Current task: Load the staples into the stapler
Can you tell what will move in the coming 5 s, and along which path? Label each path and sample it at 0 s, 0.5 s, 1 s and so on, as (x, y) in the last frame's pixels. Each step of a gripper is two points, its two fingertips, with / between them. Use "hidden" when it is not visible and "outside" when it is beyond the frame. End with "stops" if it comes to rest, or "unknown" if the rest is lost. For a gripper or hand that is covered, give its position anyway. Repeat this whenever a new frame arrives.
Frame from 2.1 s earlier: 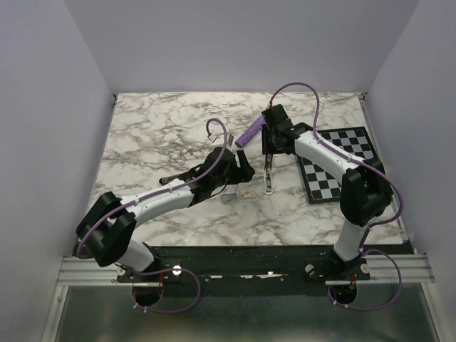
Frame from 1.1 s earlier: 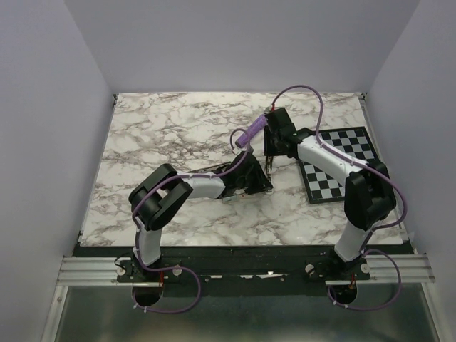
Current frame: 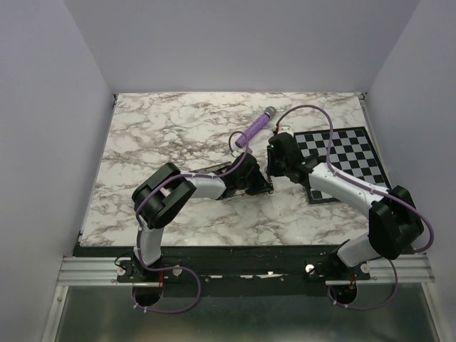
small white stapler: (270, 178) hidden hidden hidden (271, 181) (271, 181) (271, 181) (272, 174) (276, 162) stops
robot's left gripper: (270, 189)/(271, 188) (269, 189)/(271, 188) (261, 191)/(269, 187) (238, 175)/(249, 170) (182, 143)/(202, 137) (152, 143)/(176, 138) (151, 145)/(175, 142) stops
robot's right gripper: (268, 168)/(275, 167) (268, 182)/(275, 182) (269, 181)/(276, 180) (269, 188)/(277, 186) (263, 182)/(275, 180) (270, 186)/(275, 185) (270, 189)/(273, 188) (274, 178)/(278, 177) (277, 167)/(282, 166) (268, 158)/(283, 155) (233, 156)/(245, 146)

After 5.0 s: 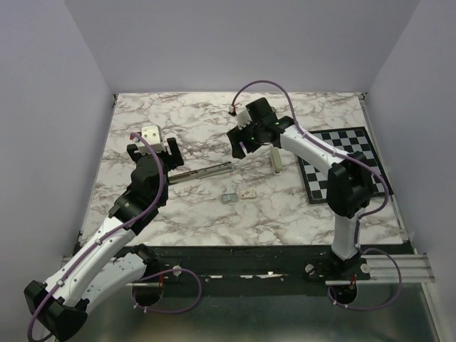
long metal stapler: (197, 174) (197, 174) (196, 175) (209, 165) (230, 170) (248, 175) stops
robot's right gripper: (234, 155)/(246, 146) (216, 166)/(225, 155) (217, 179)/(224, 168) (231, 177)/(233, 174) (256, 183)/(258, 181) (260, 197)/(264, 195) (256, 194)/(273, 187) (232, 174)/(252, 166) (225, 193)/(237, 189) (225, 194)/(230, 192) (227, 195)/(231, 194)

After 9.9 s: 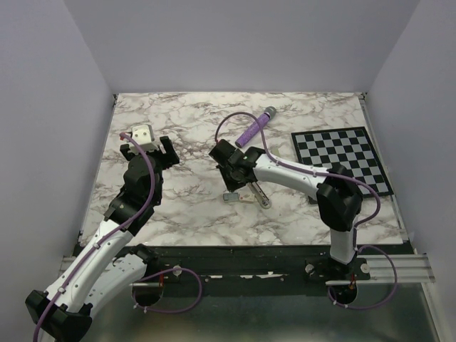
robot's right gripper: (231, 189)/(233, 188) (251, 183)/(253, 182) (255, 181)/(256, 181) (255, 184)/(256, 183) (255, 184)/(257, 183) (255, 184)/(257, 183) (256, 184)/(257, 183) (255, 184)/(257, 183) (256, 186)/(260, 184) (254, 183)/(262, 179) (253, 187)/(261, 183)

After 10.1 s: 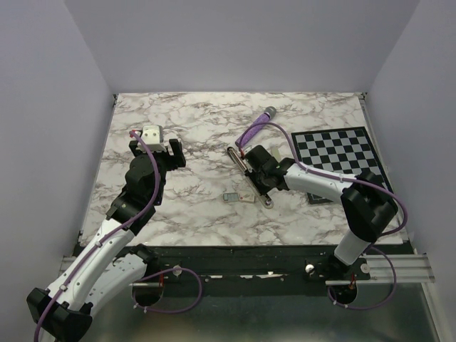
cream staple box sleeve: (247, 198) (247, 198) (247, 198) (247, 198) (247, 198) (247, 198) (242, 203) (239, 206) stops
robot's left gripper: (155, 143)/(179, 142) (155, 143)/(179, 142) (156, 143)/(180, 142) (156, 143)/(180, 142) (173, 144)/(196, 148) (184, 149)/(206, 154) (181, 150)/(204, 156) (180, 149)/(203, 155) (173, 148)/(197, 152) (161, 143)/(186, 141) (158, 129)/(184, 125)
robot's right gripper: (259, 189)/(263, 186) (258, 188)/(265, 183) (260, 187)/(268, 182) (259, 191)/(266, 187) (258, 178)/(271, 172) (257, 197)/(271, 192) (244, 205)/(257, 201) (240, 205)/(253, 199) (241, 193)/(253, 190) (237, 195)/(247, 193) (238, 194)/(247, 192)

